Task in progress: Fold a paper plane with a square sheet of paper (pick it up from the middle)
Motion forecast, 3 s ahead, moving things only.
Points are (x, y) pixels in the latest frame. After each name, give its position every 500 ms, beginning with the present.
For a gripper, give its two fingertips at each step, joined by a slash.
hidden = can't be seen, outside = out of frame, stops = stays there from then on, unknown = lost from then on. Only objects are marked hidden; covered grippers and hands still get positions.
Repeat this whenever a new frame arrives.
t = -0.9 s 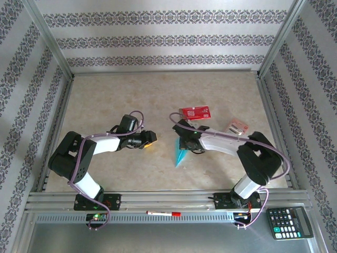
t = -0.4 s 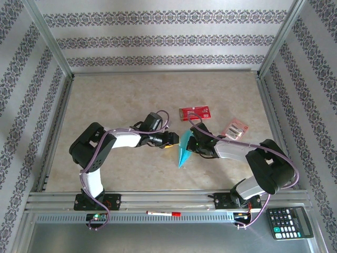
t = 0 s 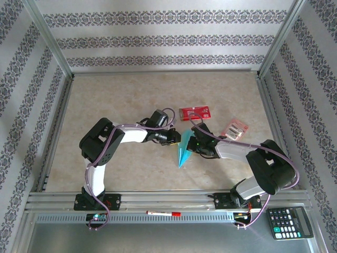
blue paper plane: (185, 147) (180, 144) (175, 145) stops
robot's left gripper: (180, 142)/(181, 141) (171, 143)/(171, 143) (168, 142)/(169, 142) (163, 140)/(168, 138) (125, 114)/(140, 111) (95, 118)/(113, 116) (100, 121)/(117, 121)
robot's right gripper: (191, 146)/(191, 146) (188, 144)/(188, 144) (182, 140)/(184, 141) (184, 134)/(188, 136) (210, 114)/(229, 115) (222, 118)/(241, 120) (221, 112)/(239, 114)

